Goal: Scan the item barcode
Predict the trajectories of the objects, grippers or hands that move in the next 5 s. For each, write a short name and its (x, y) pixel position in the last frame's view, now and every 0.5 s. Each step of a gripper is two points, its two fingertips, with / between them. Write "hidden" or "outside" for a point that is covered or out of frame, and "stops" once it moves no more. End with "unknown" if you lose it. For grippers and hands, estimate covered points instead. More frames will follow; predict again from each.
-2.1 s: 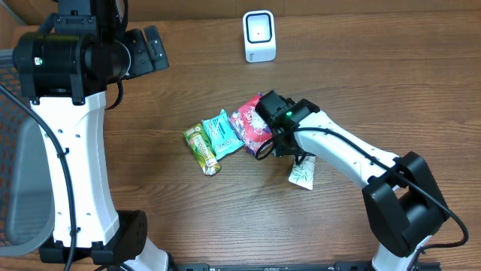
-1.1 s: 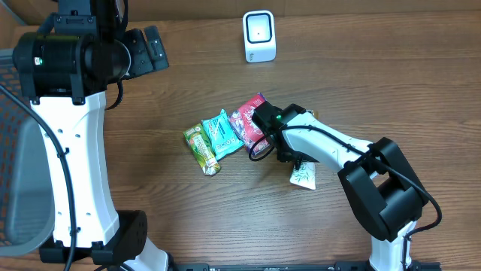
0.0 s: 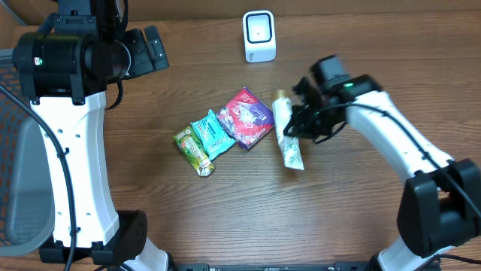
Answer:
white tube with gold cap: (287, 130) (300, 157) (303, 157) (304, 157) (304, 157) (302, 157) (305, 154) (308, 151) (311, 147) (310, 147) (306, 146)
robot's right gripper: (287, 135)/(287, 135) (299, 161)/(302, 162) (315, 140)/(336, 145) (283, 158)/(312, 149) (288, 172)/(317, 160) (299, 169)/(311, 165) (283, 161)/(285, 161) (294, 155)/(296, 156) (317, 148)/(335, 154) (305, 148)/(322, 153) (301, 159)/(309, 163)

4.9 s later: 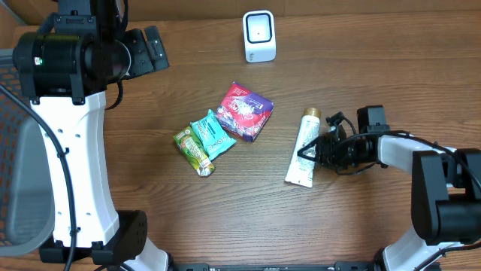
white tube with gold cap: (305, 148) (307, 135) (309, 121) (306, 122) (301, 133) (297, 139) (296, 139) (295, 139) (295, 139) (299, 117) (305, 78)
robot's right gripper: (299, 157)/(309, 161) (305, 160)/(305, 160) (317, 142)/(317, 142) (304, 124)/(304, 124) (303, 141)/(303, 141) (299, 150)/(307, 147) (294, 154)/(302, 153) (294, 152)/(296, 152) (294, 154)/(296, 154) (298, 147)/(299, 147) (304, 93)/(306, 93)

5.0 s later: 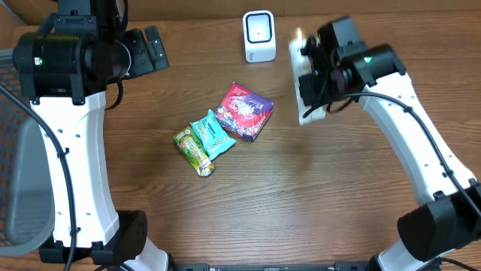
white tube with gold cap: (305, 78) hidden (268, 14) (267, 25) (276, 29) (286, 41) (339, 68) (407, 110) (402, 129) (402, 130) (403, 142)
robot's right gripper: (304, 93)/(306, 93) (301, 25)/(303, 24) (280, 27)/(281, 26) (282, 36)/(282, 34) (291, 41)/(292, 40) (272, 63)/(274, 62) (357, 71)/(359, 71) (386, 112)/(386, 114) (388, 114)/(394, 134) (374, 106)/(388, 124) (299, 85)/(323, 97)

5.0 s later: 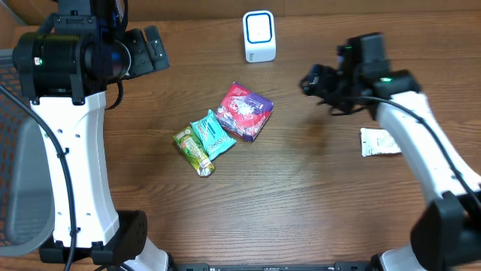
purple and red packet: (244, 111) (244, 111) (243, 111) (250, 118) (281, 120) (301, 124) (302, 127) (304, 126) (300, 127) (286, 103) (282, 118)
robot's right gripper: (299, 85)/(323, 97) (256, 109)/(274, 120) (256, 114)/(265, 120) (268, 122)/(269, 123) (314, 114)/(315, 114) (305, 116)/(328, 115) (280, 107)/(307, 103) (279, 130)/(303, 127) (294, 130)/(295, 129) (277, 94)/(277, 94) (276, 121)/(276, 121)

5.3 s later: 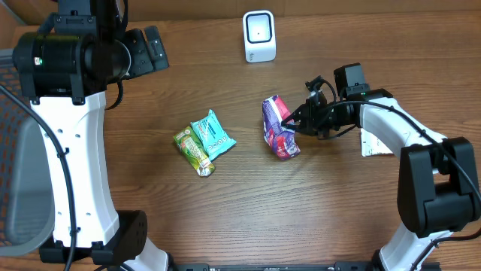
purple and red packet: (280, 127) (288, 129) (298, 130) (298, 130) (298, 130) (290, 138) (299, 95) (298, 97) (291, 60) (292, 9) (286, 8)
robot's right gripper: (284, 126)/(285, 126) (316, 123)/(328, 128) (324, 113)/(351, 117) (310, 123)/(334, 125) (304, 134)/(318, 135) (303, 141)/(305, 142) (315, 101)/(319, 100) (313, 108)/(316, 107) (306, 60)/(310, 59) outside outside

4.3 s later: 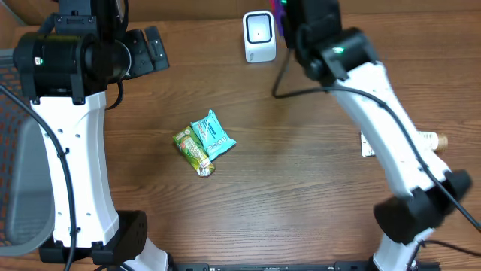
purple and red packet: (295, 9) (289, 8) (282, 8) (275, 8) (265, 9) (270, 9) (277, 9) (265, 32) (288, 55) (334, 80) (380, 105)
robot's right gripper: (310, 7)/(313, 6) outside outside (282, 12)/(282, 11) (271, 11)/(271, 10) (276, 13)/(276, 13) (279, 14)/(279, 13) (282, 37)/(282, 37) (321, 72)/(322, 72) (411, 112)/(411, 113) (397, 118)/(420, 139)

